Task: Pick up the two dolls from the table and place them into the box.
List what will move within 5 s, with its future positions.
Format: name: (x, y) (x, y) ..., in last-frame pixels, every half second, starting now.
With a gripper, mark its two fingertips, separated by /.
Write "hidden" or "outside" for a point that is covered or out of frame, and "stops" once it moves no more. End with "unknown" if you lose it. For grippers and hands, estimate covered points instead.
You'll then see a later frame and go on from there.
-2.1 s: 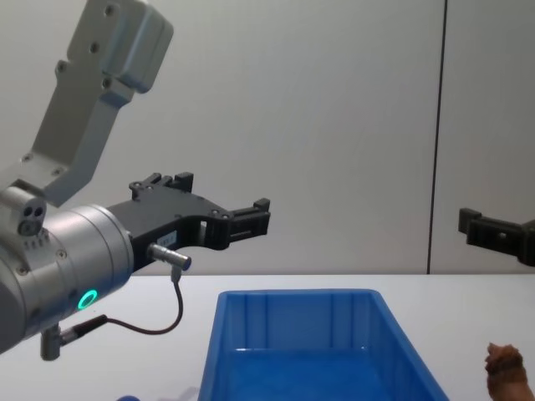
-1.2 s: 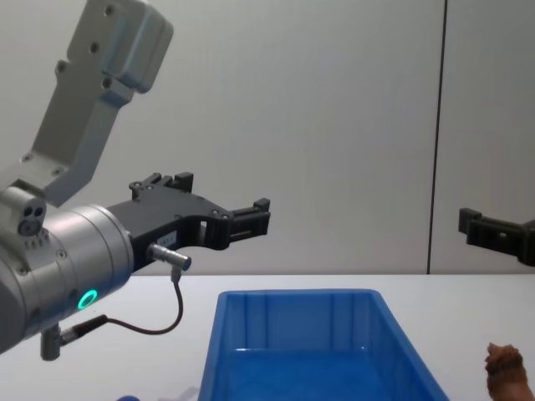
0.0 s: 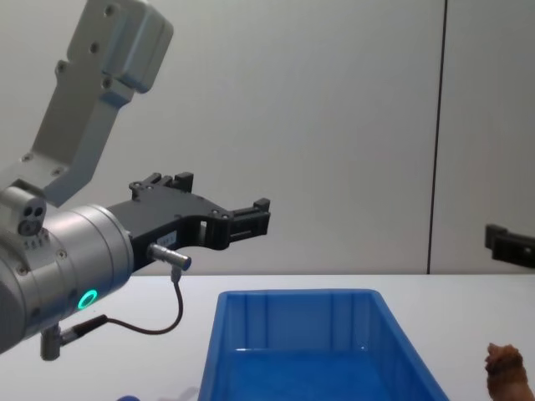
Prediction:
pink toy pig: hidden hidden hidden hidden hidden hidden (516, 261) (451, 301) (343, 368) (268, 397) (268, 397)
right gripper: (493, 233)/(533, 219) (522, 273)/(533, 256) outside outside outside outside (517, 295)/(533, 284) (460, 290)/(488, 277) (364, 282)/(410, 264) (335, 287)/(405, 261) (389, 285)/(464, 264)

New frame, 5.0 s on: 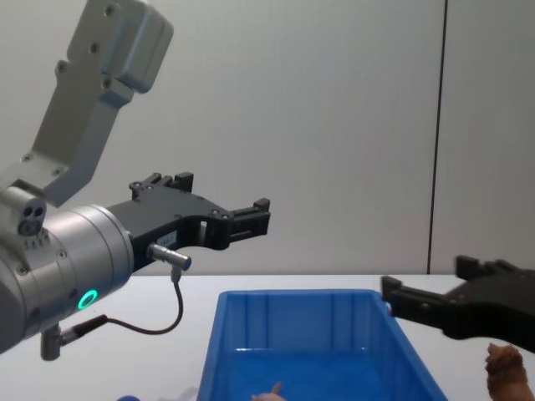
pink toy pig: (268, 397) (268, 397) (268, 397) (268, 397) (268, 397) (268, 397) (268, 397) (271, 397) (276, 397) (281, 397) (283, 397)
brown toy lion: (507, 375) (507, 375) (507, 375) (508, 375) (509, 368) (493, 326) (420, 267) (367, 275) (333, 318) (299, 360) (286, 377)
left gripper: (186, 179)/(263, 205) (186, 179)/(263, 205) (186, 179)/(263, 205) (186, 179)/(263, 205) (186, 179)/(263, 205) (186, 179)/(263, 205) (186, 179)/(263, 205) (185, 180)/(262, 206) (183, 182)/(261, 208) (181, 185)/(259, 210) (156, 214)/(234, 239)
right gripper: (389, 285)/(464, 264) (458, 322)/(533, 302) (493, 376)/(533, 358) outside outside (490, 370)/(514, 364) (418, 311)/(443, 304) (397, 295)/(433, 286) (418, 298)/(472, 286) (439, 300)/(512, 286) (454, 302)/(530, 287)

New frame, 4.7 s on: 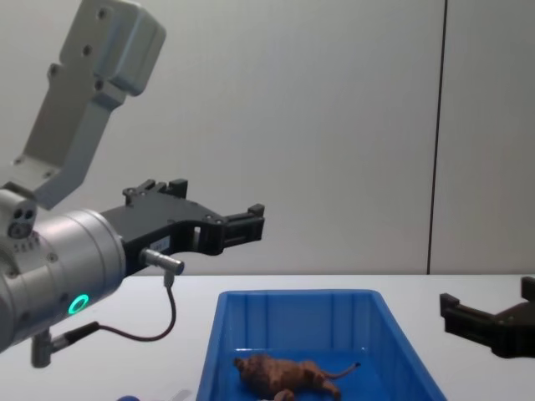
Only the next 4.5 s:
round blue toy: (128, 399) (128, 399) (128, 399) (128, 399) (128, 399) (126, 399) (138, 364) (153, 320) (194, 270) (241, 308)
left gripper: (181, 185)/(258, 211) (140, 234)/(218, 258) (99, 282)/(178, 305) (78, 334)/(156, 358) (83, 374)/(151, 394) (100, 397)/(134, 399) (118, 357)/(144, 359) (135, 302)/(162, 306) (176, 248)/(204, 252) (234, 211)/(275, 218)
right gripper: (447, 302)/(527, 286) (459, 303)/(531, 287) (471, 304)/(533, 289) stops

